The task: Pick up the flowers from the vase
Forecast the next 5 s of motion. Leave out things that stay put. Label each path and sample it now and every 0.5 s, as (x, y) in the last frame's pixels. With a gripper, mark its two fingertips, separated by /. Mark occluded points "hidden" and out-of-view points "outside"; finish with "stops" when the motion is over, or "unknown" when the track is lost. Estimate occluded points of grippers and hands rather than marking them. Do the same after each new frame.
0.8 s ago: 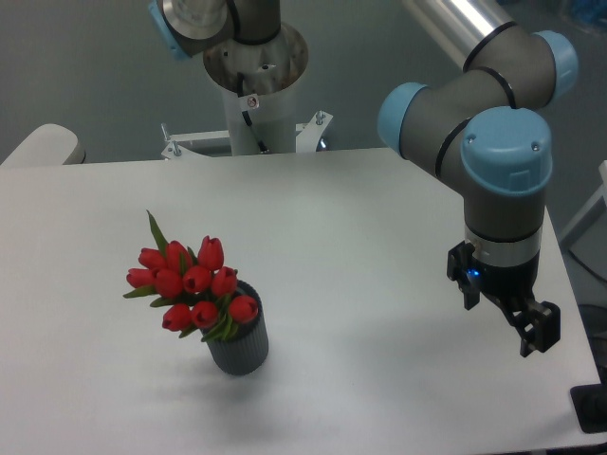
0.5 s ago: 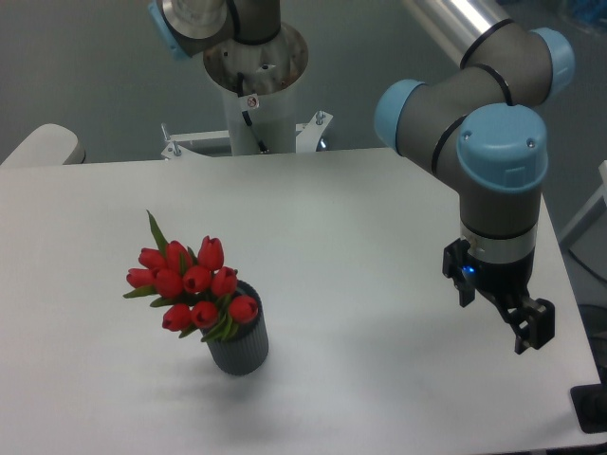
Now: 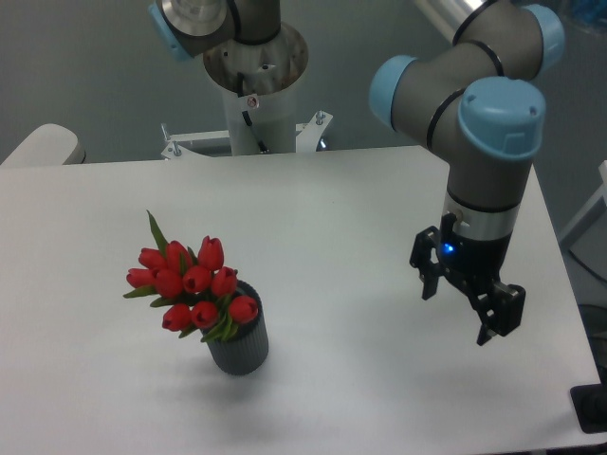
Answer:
gripper: (484, 338)/(432, 297) (463, 311)/(408, 274) (423, 299)/(367, 262) (355, 286)/(305, 248) (307, 287)/(261, 246) (280, 301)/(239, 259) (263, 312)/(224, 269) (249, 317)/(212, 272) (240, 319)/(202, 273) (229, 318)/(202, 285) (224, 318)/(208, 298)

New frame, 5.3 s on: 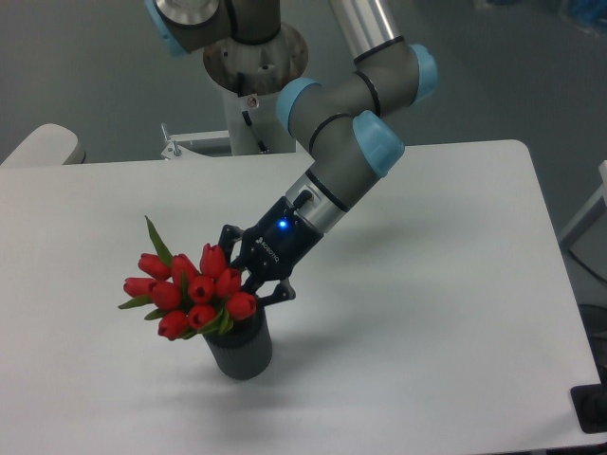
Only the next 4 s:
red tulip bouquet: (193, 290) (207, 287) (210, 272) (199, 239) (205, 216) (262, 225) (364, 274) (411, 300) (435, 315)
gripper: (223, 317)/(210, 300) (238, 314)/(222, 298) (244, 302)/(226, 286) (227, 273)/(208, 257) (221, 249)/(201, 233) (265, 249)/(243, 233) (378, 311)/(356, 298) (440, 335)/(418, 324) (448, 343)/(427, 331)

